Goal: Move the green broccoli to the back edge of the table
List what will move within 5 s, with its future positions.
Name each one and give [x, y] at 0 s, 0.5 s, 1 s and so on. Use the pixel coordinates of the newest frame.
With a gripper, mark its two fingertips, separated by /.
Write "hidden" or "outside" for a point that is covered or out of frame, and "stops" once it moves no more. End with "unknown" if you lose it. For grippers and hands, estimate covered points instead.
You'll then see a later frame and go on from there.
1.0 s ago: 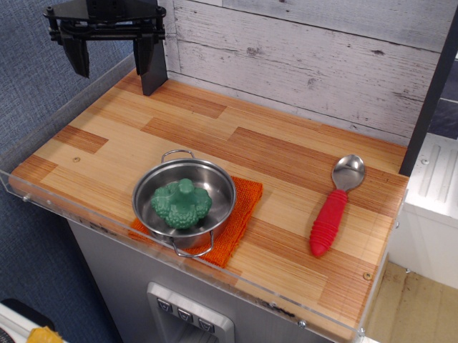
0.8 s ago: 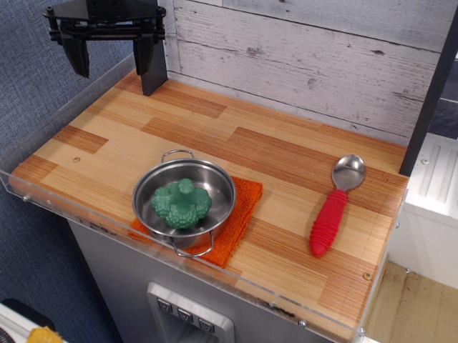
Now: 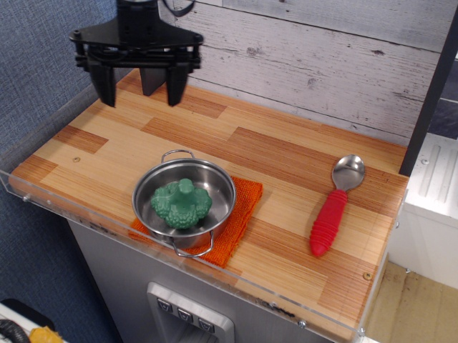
green toy broccoli: [182, 204] [182, 204] [182, 204] [178, 204] [170, 205] [163, 195] [157, 149] [197, 108] [222, 105] [238, 110] [238, 110]
black robot gripper: [110, 106]/[174, 105] [138, 146]/[203, 149] [135, 177]/[198, 180] [136, 198]/[196, 201] [141, 207]/[190, 210] [151, 197]/[179, 198] [145, 150]/[174, 149] [186, 109]/[212, 108] [211, 107]/[235, 105] [228, 114]/[250, 111] [228, 114]/[250, 111]

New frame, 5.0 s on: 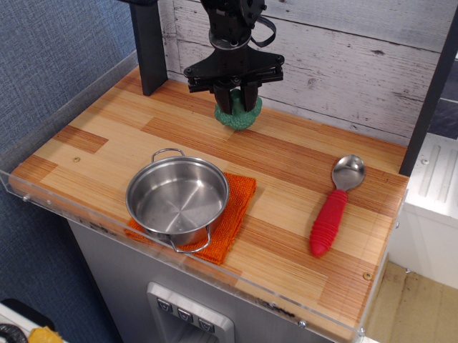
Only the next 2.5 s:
black robot gripper: [228, 114]/[250, 111] [215, 115]/[257, 109] [215, 90]/[266, 84] [210, 78]/[267, 74] [181, 76]/[248, 73] [182, 53]/[263, 46]

